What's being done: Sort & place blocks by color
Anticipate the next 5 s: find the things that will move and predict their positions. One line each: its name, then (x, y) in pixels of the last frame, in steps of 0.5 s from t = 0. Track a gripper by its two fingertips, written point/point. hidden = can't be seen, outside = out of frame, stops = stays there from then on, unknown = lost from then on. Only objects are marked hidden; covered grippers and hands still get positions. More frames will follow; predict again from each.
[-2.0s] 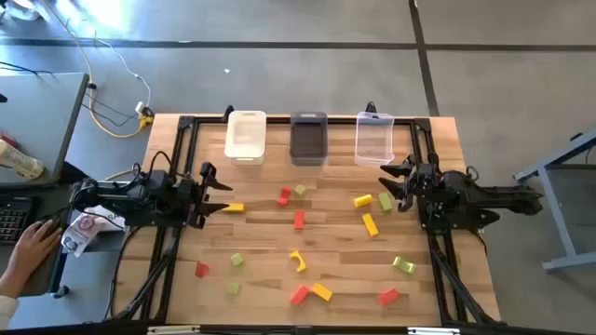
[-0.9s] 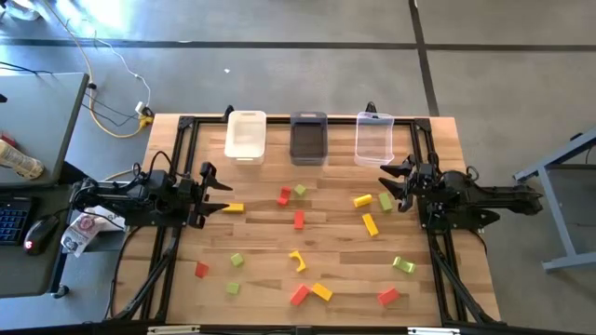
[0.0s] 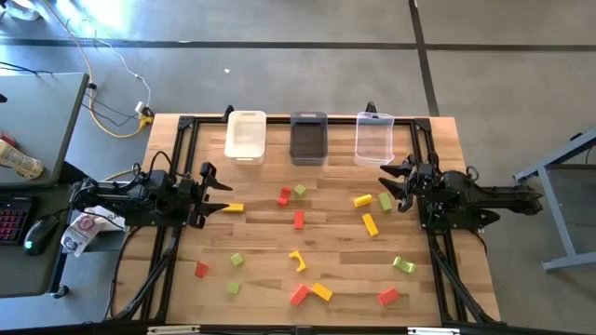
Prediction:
robot's right gripper: (378, 178)/(380, 167) (378, 178)/(380, 167) (378, 178)/(380, 167) (378, 178)/(380, 167) (378, 178)/(380, 167) (378, 178)/(380, 167) (378, 178)/(380, 167) (378, 178)/(380, 167) (378, 178)/(380, 167) (379, 177)/(380, 167) (392, 167)/(394, 155)

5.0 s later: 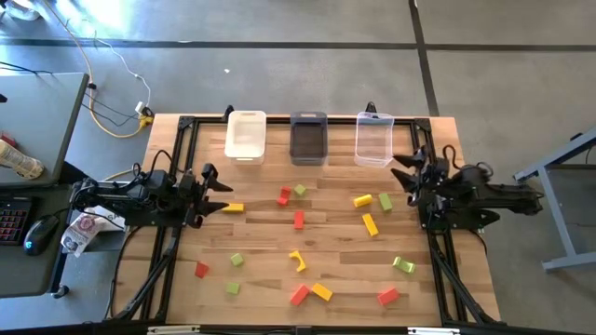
yellow cylinder block: (362, 200) (362, 200) (362, 200) (362, 200) (362, 200) (362, 200) (362, 200) (362, 200) (362, 199) (360, 196) (356, 183)
robot's left gripper: (233, 192)/(229, 205) (233, 192)/(229, 204) (233, 188)/(230, 201) (234, 189)/(230, 201) (234, 188)/(230, 201) (233, 187)/(231, 200) (234, 185)/(231, 198) (234, 184)/(232, 197) stops
robot's right gripper: (391, 168)/(393, 156) (401, 160)/(404, 147) (376, 168)/(380, 156) (364, 182)/(367, 171) (358, 191)/(361, 180) (362, 196)/(363, 185) (363, 202)/(363, 191) (363, 207)/(362, 196) (363, 203)/(363, 199) (363, 204)/(363, 199) (357, 194)/(359, 189)

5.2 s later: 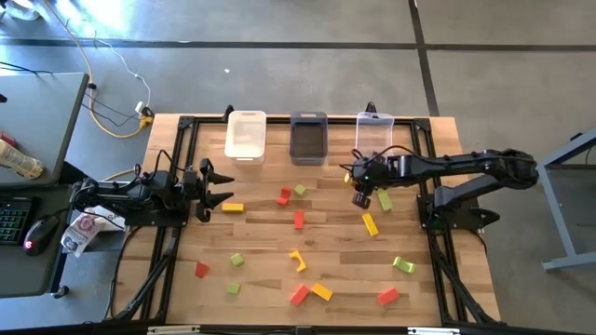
yellow cylinder block: (354, 178) (367, 146) hidden hidden hidden hidden hidden hidden hidden hidden (379, 147)
robot's right gripper: (353, 183)/(355, 178) (364, 148)/(368, 144) (373, 138)/(378, 136) (371, 147)/(375, 145) (373, 150)/(377, 148) (372, 150)/(378, 147) (373, 149)/(379, 146) (373, 153)/(379, 151) (373, 152)/(379, 150) (371, 152)/(381, 147) (362, 137)/(371, 131)

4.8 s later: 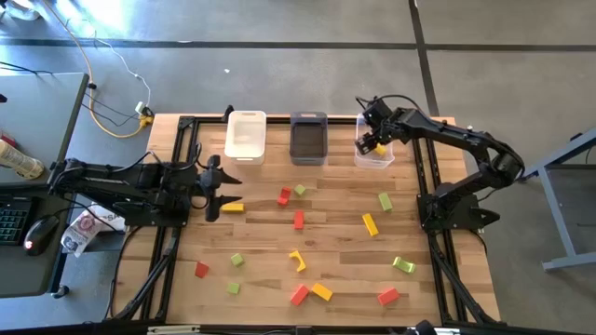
robot's left gripper: (242, 184)/(242, 197) (236, 189)/(238, 200) (236, 210)/(239, 222) (233, 228)/(238, 239) (228, 239)/(234, 249) (231, 248)/(237, 258) (235, 253)/(240, 264) (236, 254)/(242, 265) (235, 256)/(238, 265) (236, 256)/(238, 262) (245, 240)/(247, 246)
robot's right gripper: (367, 141)/(376, 136) (360, 139)/(369, 132) (359, 143)/(368, 136) (360, 142)/(369, 135) (360, 141)/(369, 134) (358, 139)/(367, 132) (357, 138)/(366, 131) (357, 138)/(366, 131) (357, 139)/(366, 132) (357, 139)/(365, 131) (351, 146)/(359, 138)

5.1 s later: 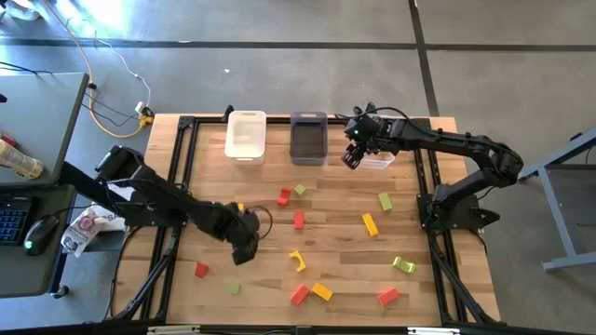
robot's left gripper: (246, 233)/(248, 239) (253, 191)/(256, 196) (253, 155)/(257, 160) (243, 137)/(247, 142) (243, 141)/(247, 145) (245, 145)/(249, 149) (243, 143)/(250, 150) (247, 139)/(254, 146) (263, 150)/(267, 160) (277, 178)/(276, 190) (292, 196)/(286, 207)
robot's right gripper: (349, 149)/(357, 140) (340, 163)/(346, 153) (333, 178)/(337, 167) (329, 187)/(333, 176) (325, 190)/(330, 180) (325, 192)/(329, 182) (325, 203)/(329, 192) (323, 205)/(325, 193) (327, 195)/(331, 183) stops

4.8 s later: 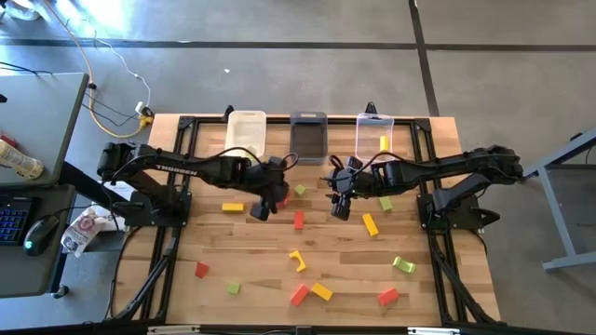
robot's left gripper: (289, 188)/(284, 200) (296, 204)/(288, 214) (304, 212)/(296, 220) (303, 218)/(293, 225) (304, 221)/(295, 226) (300, 223)/(292, 227) (295, 225)/(289, 230) (287, 231)/(282, 235) (286, 231)/(282, 234) (293, 224)/(290, 228) (301, 219)/(298, 224)

